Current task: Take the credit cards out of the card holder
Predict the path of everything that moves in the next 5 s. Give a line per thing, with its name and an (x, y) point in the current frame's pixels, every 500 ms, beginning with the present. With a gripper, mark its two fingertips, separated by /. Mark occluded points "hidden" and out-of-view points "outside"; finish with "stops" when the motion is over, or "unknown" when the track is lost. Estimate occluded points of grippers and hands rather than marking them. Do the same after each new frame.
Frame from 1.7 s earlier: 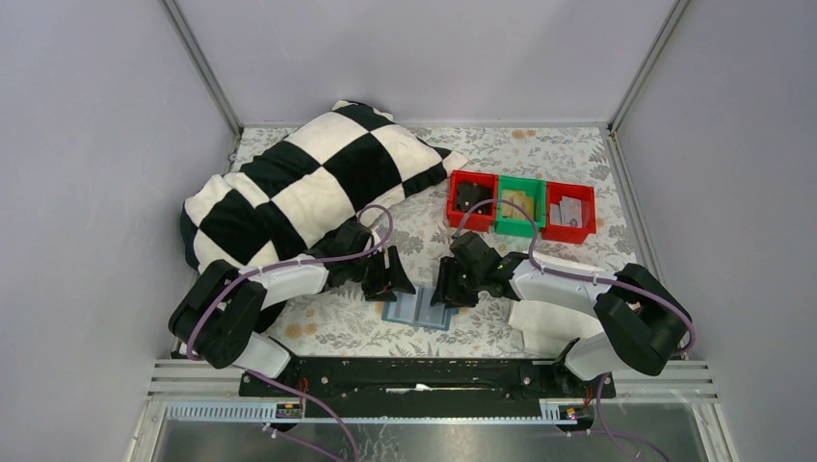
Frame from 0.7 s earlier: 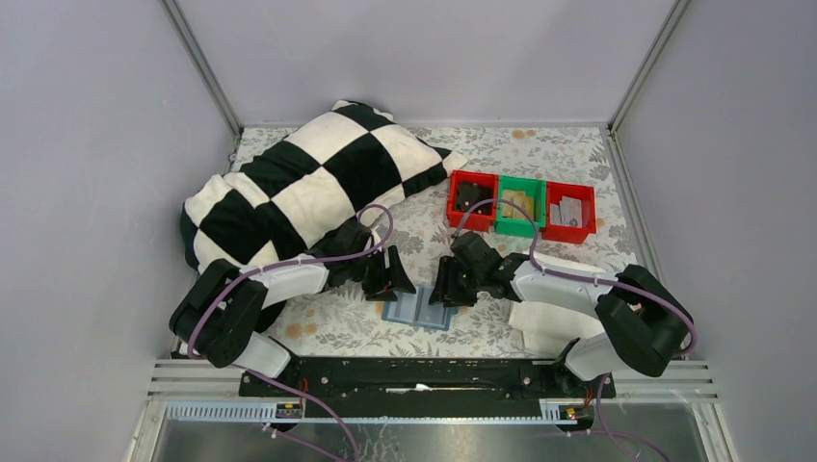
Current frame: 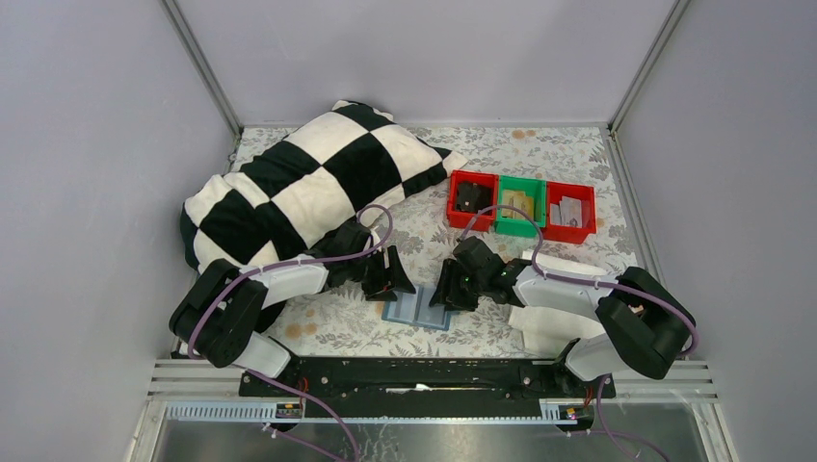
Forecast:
blue card holder: (419, 308) (417, 308) (413, 307) (406, 305) (398, 303) stops
robot's left gripper: (397, 297)/(414, 290) (397, 297)/(414, 290) (397, 297)/(414, 289) (395, 298)/(412, 290) (390, 282)/(406, 273) (372, 267)/(388, 258) (368, 270)/(384, 261) (370, 295)/(384, 285) stops
robot's right gripper: (431, 304)/(444, 307) (431, 304)/(443, 307) (426, 304)/(437, 306) (415, 297)/(426, 300) (405, 295)/(415, 298) (381, 285)/(390, 287) (382, 290)/(391, 292) (392, 301)/(395, 301) stops

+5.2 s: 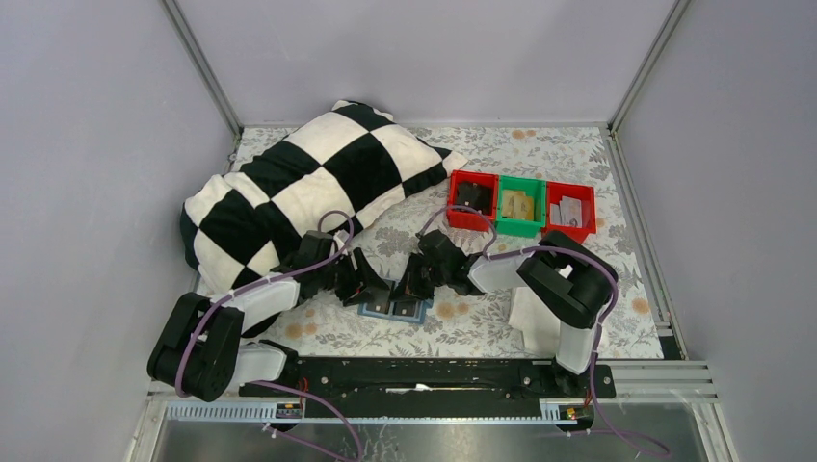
black credit card: (379, 297) (380, 297) (381, 297) (383, 298) (386, 298) (391, 298) (397, 299) (410, 298) (416, 287) (436, 252) (471, 205)
robot's left gripper: (375, 298)/(388, 287) (373, 298)/(387, 288) (369, 295)/(384, 286) (374, 295)/(388, 286) (376, 297)/(390, 287) (378, 298)/(392, 288) (379, 299)/(393, 289) (378, 298)/(392, 288) (376, 286)/(391, 277) (375, 271)/(391, 264) (374, 272)/(390, 265)
robot's right gripper: (392, 298)/(392, 298) (402, 297)/(402, 297) (399, 294)/(399, 294) (396, 292)/(398, 293) (396, 293)/(400, 294) (400, 294)/(400, 294) (405, 294)/(405, 294) (420, 293)/(420, 293) (424, 281)/(424, 281) (445, 244)/(445, 244) (474, 192)/(474, 192)

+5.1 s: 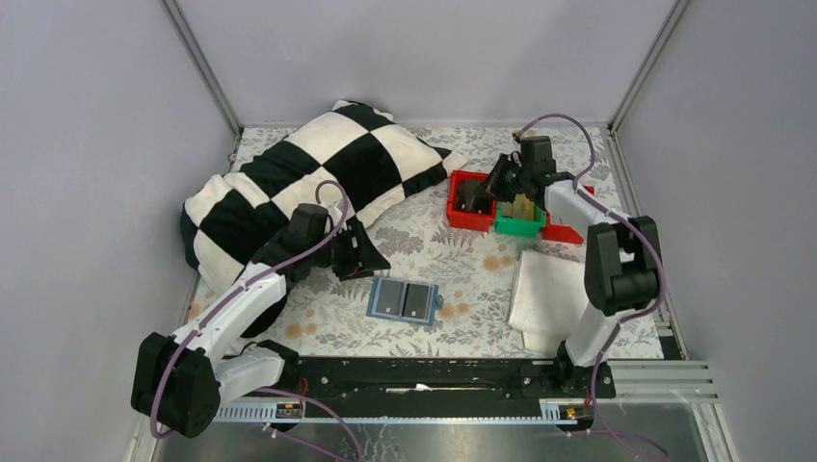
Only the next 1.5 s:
robot's left gripper: (374, 272)/(389, 264) (373, 272)/(389, 265) (367, 265)/(386, 258) (316, 223)/(343, 216)
robot's right gripper: (475, 191)/(475, 191) (471, 183)/(482, 188) (498, 140)/(529, 149) (549, 195)/(583, 211)

